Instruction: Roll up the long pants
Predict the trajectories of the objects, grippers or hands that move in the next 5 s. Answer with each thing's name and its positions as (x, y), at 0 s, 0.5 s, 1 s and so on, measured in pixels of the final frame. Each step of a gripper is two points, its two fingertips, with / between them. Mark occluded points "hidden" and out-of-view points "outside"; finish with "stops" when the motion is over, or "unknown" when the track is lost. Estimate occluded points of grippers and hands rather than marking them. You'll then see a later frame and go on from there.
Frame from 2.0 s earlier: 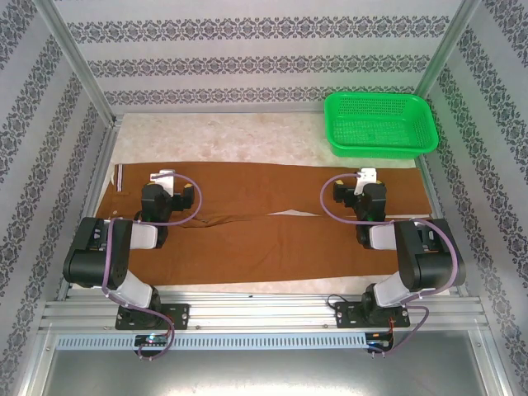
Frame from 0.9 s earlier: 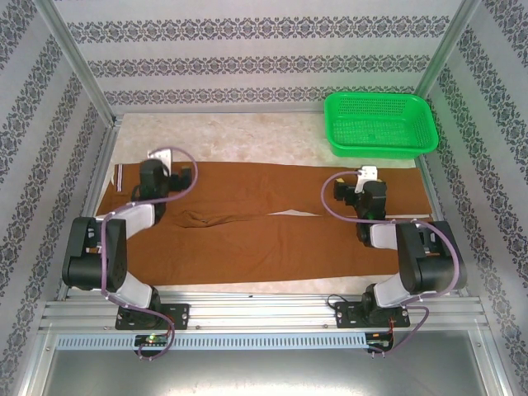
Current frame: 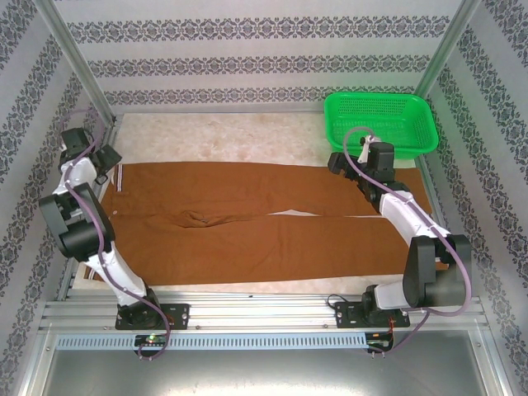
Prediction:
brown long pants: (262, 224) (262, 224) (264, 222) (265, 225) (266, 226) (266, 228) (265, 231) (265, 232) (266, 234) (266, 234) (263, 224)
robot's left gripper: (92, 176)/(113, 158) (104, 187)/(125, 170) (122, 174)/(123, 173) (120, 182)/(120, 182) (123, 180)/(124, 180) (125, 178)/(125, 178) (126, 176)/(127, 176) (128, 177)/(128, 176) (130, 176)/(130, 176) (131, 176)/(131, 175) (129, 166)/(129, 165)
robot's right gripper: (335, 158)/(360, 164) (335, 162)/(361, 168) (334, 164)/(360, 171) (362, 157)/(388, 170) (351, 187)/(376, 197) (359, 189)/(359, 189) (355, 208)/(365, 211) (373, 189)/(396, 200) (379, 193)/(397, 202) (383, 196)/(383, 196) (391, 167)/(392, 167)

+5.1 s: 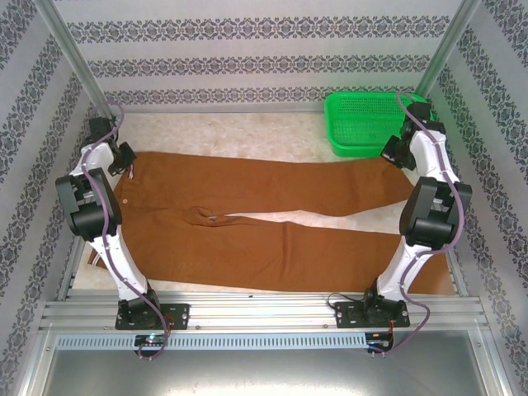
brown long pants: (262, 222) (260, 209) (257, 204) (259, 226) (261, 246) (258, 250) (258, 250) (258, 250) (260, 247) (258, 233) (255, 219)
robot's left gripper: (127, 163)/(127, 163) (110, 141)/(111, 141) (101, 137)/(101, 137) (93, 181)/(93, 180) (68, 232)/(65, 214) (63, 222)/(59, 212) (121, 143)/(121, 142) (241, 238)/(241, 238) (238, 254)/(238, 254) (249, 232)/(249, 232) (214, 216)/(218, 216)
robot's right gripper: (392, 162)/(393, 163) (391, 160)/(391, 160) (407, 149)/(408, 149) (418, 191)/(418, 191) (430, 226)/(436, 249) (436, 206)/(444, 230) (322, 179)/(323, 179) (291, 234)/(291, 234) (300, 255)/(301, 255) (312, 215)/(313, 215) (342, 200)/(342, 200)

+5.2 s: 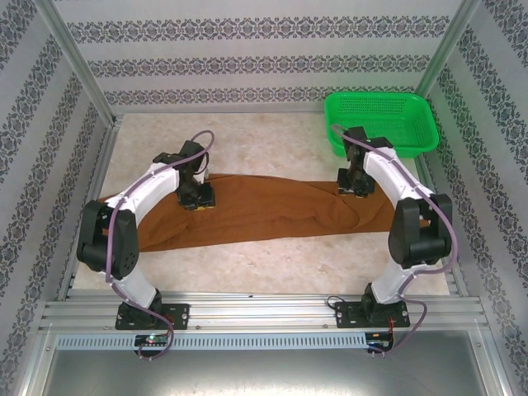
robot's left gripper: (205, 208)/(211, 207) (197, 231)/(201, 229) (184, 232)/(185, 232) (182, 231)/(182, 231) (181, 231)/(181, 231) (164, 222)/(164, 222) (152, 223)/(152, 223) (158, 225)/(159, 225) (159, 226)/(159, 226) (140, 233)/(140, 233) (140, 236)/(140, 236)
robot's right gripper: (347, 194)/(356, 195) (357, 206)/(373, 204) (351, 207)/(368, 204) (337, 203)/(353, 199) (359, 212)/(367, 209) (403, 213)/(405, 213) (391, 212)/(414, 220) (356, 201)/(378, 202) (372, 207)/(373, 207) (431, 186)/(432, 186) (439, 159)/(440, 160)

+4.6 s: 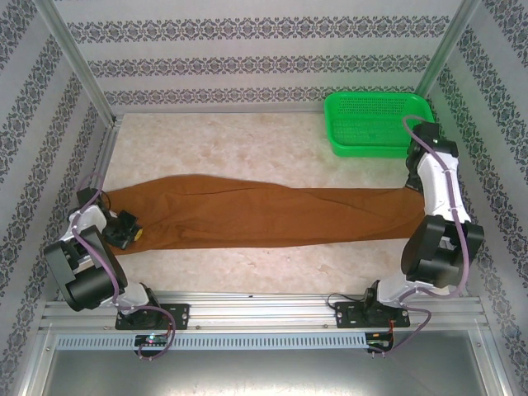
robot's left gripper: (140, 233)/(140, 233) (140, 236)/(140, 236) (140, 236)/(140, 236) (129, 211)/(137, 200) (124, 243)/(135, 224) (104, 261)/(108, 238) (98, 250)/(102, 228) (109, 259)/(110, 239) (109, 248)/(109, 248) (86, 212)/(86, 212) (86, 227)/(86, 227)
robot's right gripper: (434, 193)/(435, 193) (443, 155)/(444, 156) (430, 211)/(442, 215) (342, 179)/(372, 181) (276, 198)/(303, 190) (289, 201)/(316, 195) (290, 199)/(317, 195) (293, 202)/(320, 198) (294, 205)/(321, 201) (299, 203)/(326, 201) (313, 207)/(340, 208)

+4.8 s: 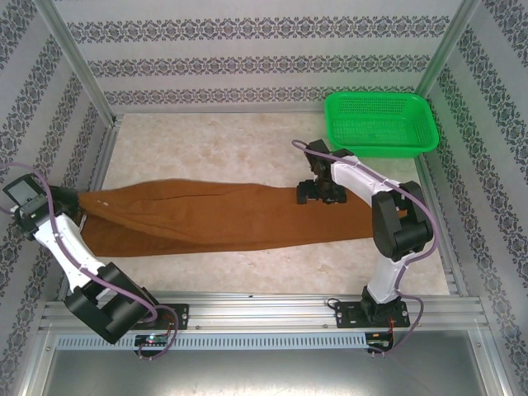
robot's left gripper: (72, 200)/(72, 200) (92, 240)/(92, 239) (99, 239)/(99, 238) (102, 235)/(102, 234) (103, 234)/(103, 234) (99, 234)/(99, 234) (95, 242)/(95, 242) (73, 229)/(76, 212) (112, 203)/(120, 186) (166, 196)/(172, 190) (165, 212)/(169, 207)
robot's right gripper: (305, 202)/(333, 201) (348, 196)/(375, 204) (383, 190)/(402, 205) (394, 201)/(394, 202) (396, 196)/(409, 207) (405, 200)/(406, 200) (419, 208)/(420, 209) (416, 205)/(421, 211) (396, 195)/(417, 214) (369, 195)/(377, 200) (359, 211)/(360, 211)

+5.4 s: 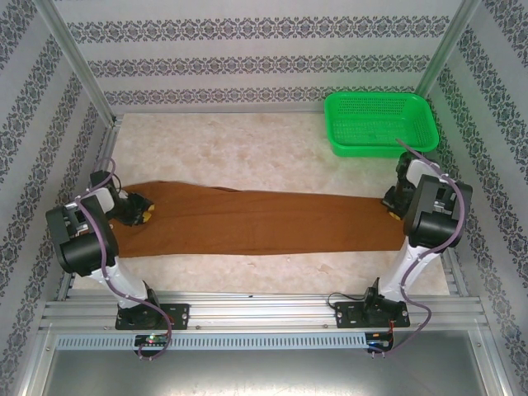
brown long pants: (235, 223) (235, 223) (235, 223) (236, 223) (243, 222) (243, 221) (225, 221) (207, 220) (205, 220) (205, 220) (216, 216)
robot's left gripper: (150, 215)/(153, 209) (199, 188)/(208, 182) (201, 186)/(210, 181) (202, 185)/(210, 180) (203, 186)/(211, 181) (203, 188)/(210, 183) (191, 189)/(199, 183) (164, 199)/(172, 190) (166, 224)/(176, 216) (156, 233)/(169, 223) (178, 224)/(188, 215)
robot's right gripper: (395, 217)/(396, 217) (398, 206)/(420, 223) (402, 230)/(420, 252) (399, 230)/(414, 249) (405, 232)/(406, 234) (431, 215)/(432, 217) (277, 158)/(280, 158) (174, 205)/(199, 196) (235, 188)/(264, 187) (233, 196)/(261, 195) (240, 194)/(267, 195)

